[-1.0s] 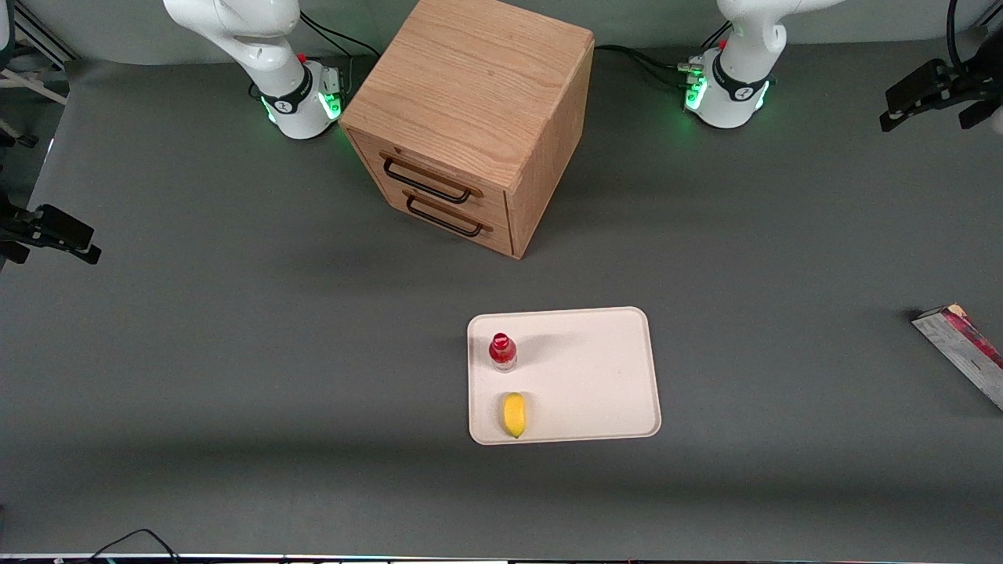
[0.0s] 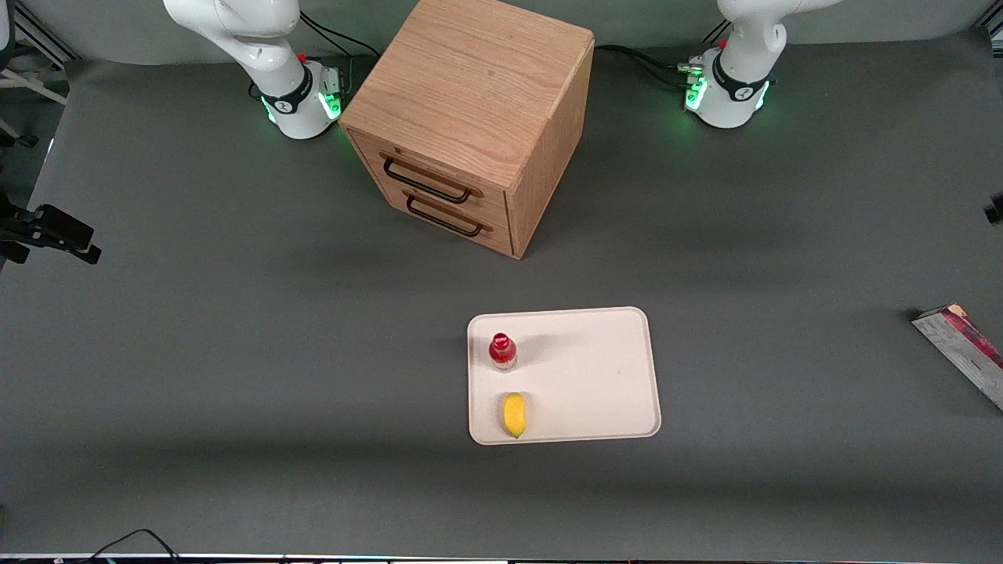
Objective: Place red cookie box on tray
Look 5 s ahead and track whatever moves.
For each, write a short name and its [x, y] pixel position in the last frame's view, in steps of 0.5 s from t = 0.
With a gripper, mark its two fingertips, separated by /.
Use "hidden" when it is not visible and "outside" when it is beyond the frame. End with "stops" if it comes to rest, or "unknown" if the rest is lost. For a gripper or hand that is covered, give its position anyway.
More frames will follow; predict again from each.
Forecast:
red cookie box: [975, 360] [975, 360] [975, 360] [978, 360] [994, 357] [1001, 349] [936, 309] [704, 311] [637, 356] [629, 369] [628, 370]
gripper: [991, 220]/outside outside [972, 383]/outside [983, 377]/outside [993, 372]/[993, 372] outside [920, 327]/[920, 327] [679, 327]/[679, 327] [626, 373]/[626, 373] [625, 386]/[643, 386] [684, 362]/[738, 356]

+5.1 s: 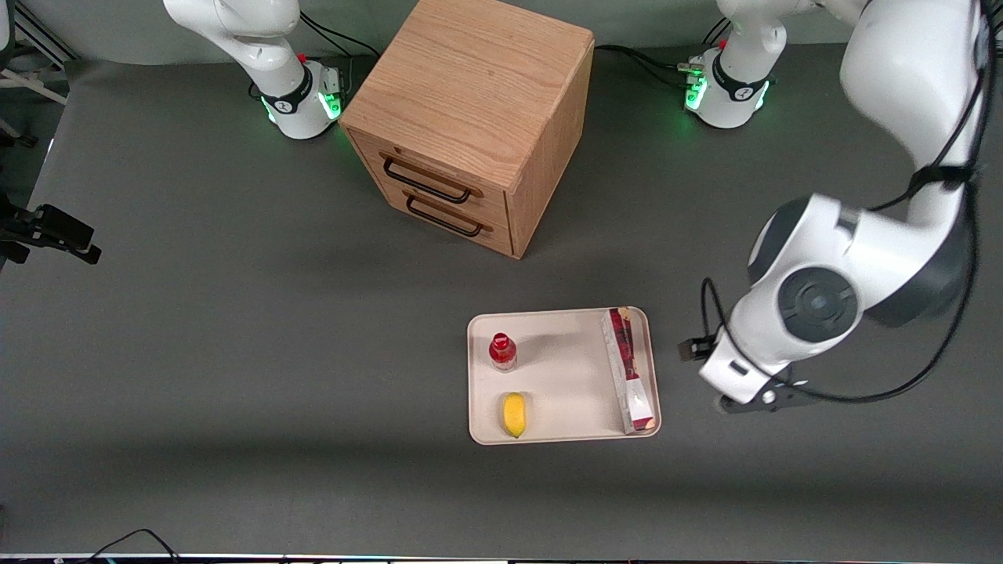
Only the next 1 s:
gripper: [695, 354]/[751, 346] [810, 252]/[883, 251] [928, 148]/outside

